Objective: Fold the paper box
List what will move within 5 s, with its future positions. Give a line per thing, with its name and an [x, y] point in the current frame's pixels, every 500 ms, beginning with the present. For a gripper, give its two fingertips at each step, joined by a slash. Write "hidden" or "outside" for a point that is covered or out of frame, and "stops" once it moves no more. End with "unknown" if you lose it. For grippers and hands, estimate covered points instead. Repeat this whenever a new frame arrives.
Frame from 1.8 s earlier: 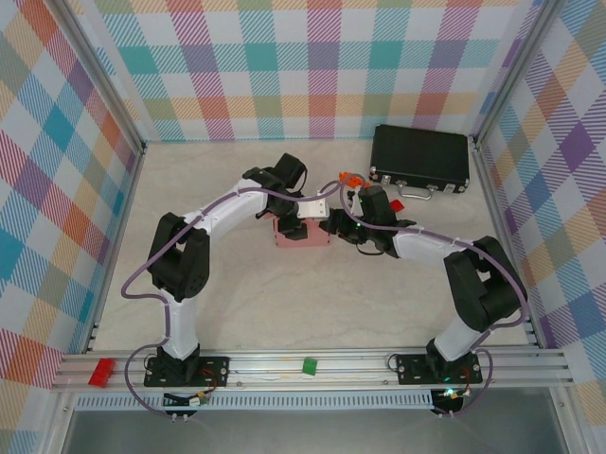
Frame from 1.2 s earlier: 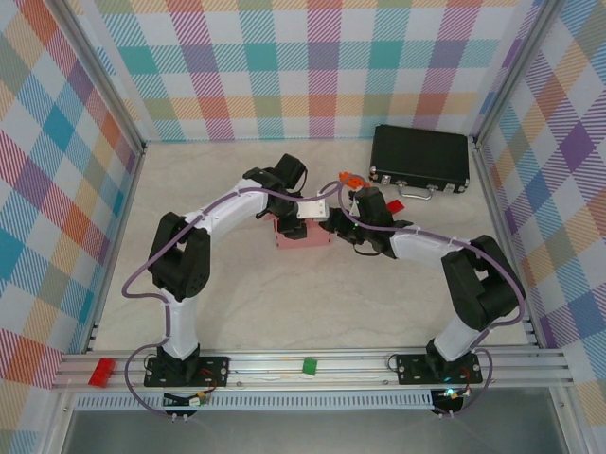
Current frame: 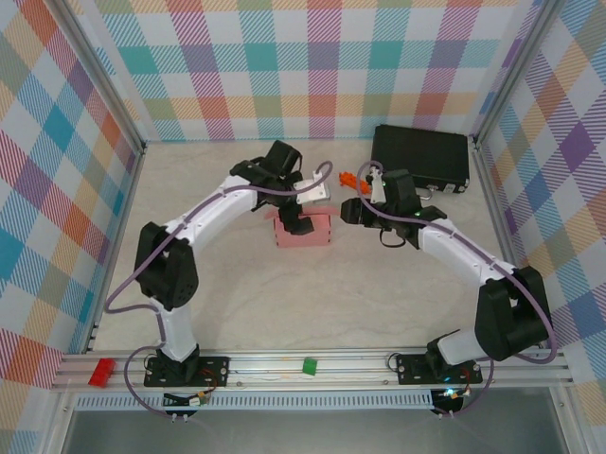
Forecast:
robot's left gripper: [303, 194]/[310, 225] [244, 167]/[270, 180] [243, 205]/[263, 214] [253, 217]/[268, 223] [259, 216]/[271, 221] [262, 218]/[273, 222] [264, 219]/[272, 222] stops
robot's right gripper: [344, 210]/[361, 212] [341, 203]/[356, 199] [334, 212]/[344, 203] [334, 215]/[343, 208] [334, 217]/[342, 211] [333, 216]/[340, 211] [333, 214]/[339, 210] [335, 214]/[341, 210] [334, 214]/[339, 212] stops

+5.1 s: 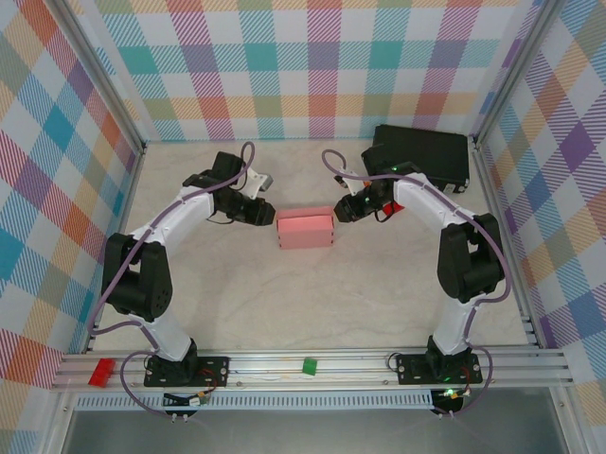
robot's left gripper: [267, 218]/[273, 219] [270, 220]/[274, 221] [273, 220]/[276, 221] [273, 221]/[275, 221] [273, 221]/[275, 222] [274, 222]/[276, 222] [274, 222]/[276, 222] [274, 222]/[276, 223] [274, 223]/[276, 223] [274, 225]/[275, 225] [275, 228]/[276, 228]
robot's right gripper: [336, 218]/[340, 216] [333, 219]/[336, 218] [331, 221]/[334, 219] [331, 221]/[334, 220] [331, 222]/[334, 221] [329, 222]/[333, 220] [331, 222]/[333, 221] [329, 221]/[332, 221] [329, 223]/[332, 222] [329, 225]/[332, 224] [325, 228]/[334, 226]

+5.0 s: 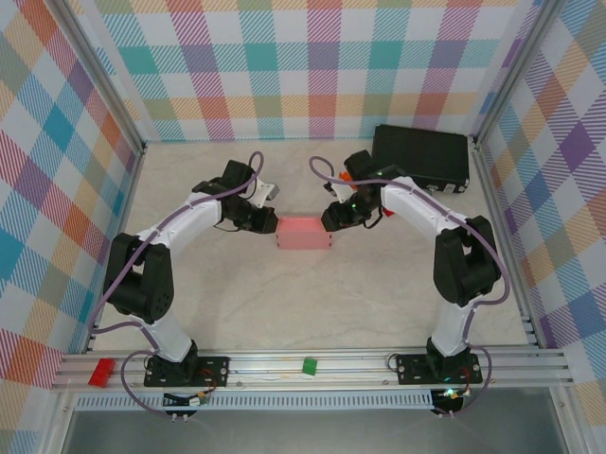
robot's left gripper: [275, 228]/[276, 228] [275, 228]/[276, 228] [275, 228]/[276, 229] [271, 230]/[277, 232] [269, 227]/[282, 231] [268, 223]/[281, 223] [272, 226]/[282, 226] [275, 234]/[282, 235] [275, 251]/[282, 253] [242, 232]/[261, 234] [187, 226]/[221, 223]
robot's right gripper: [325, 229]/[334, 226] [322, 221]/[334, 218] [325, 217]/[336, 215] [325, 220]/[336, 218] [325, 220]/[336, 218] [325, 221]/[336, 220] [325, 228]/[336, 227] [324, 235]/[334, 233] [330, 257]/[339, 254] [358, 240]/[374, 238] [406, 228]/[425, 231]

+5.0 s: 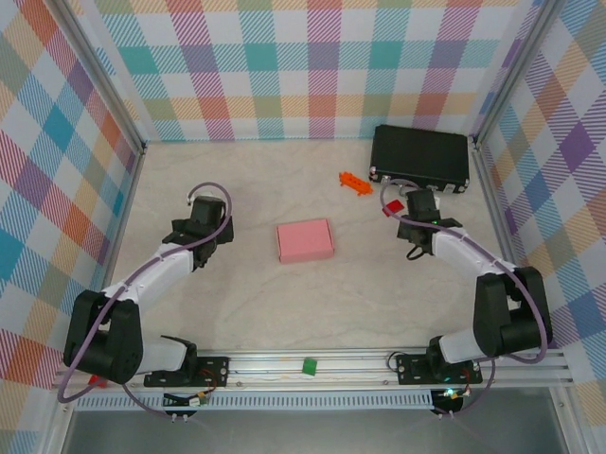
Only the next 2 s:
robot's left gripper: [186, 226]/[221, 223] [184, 227]/[218, 224] [193, 220]/[226, 220] [201, 224]/[232, 225] [195, 226]/[226, 224]
robot's right gripper: [407, 228]/[426, 231] [415, 222]/[435, 226] [416, 212]/[435, 215] [409, 219]/[429, 220] [400, 218]/[429, 218]

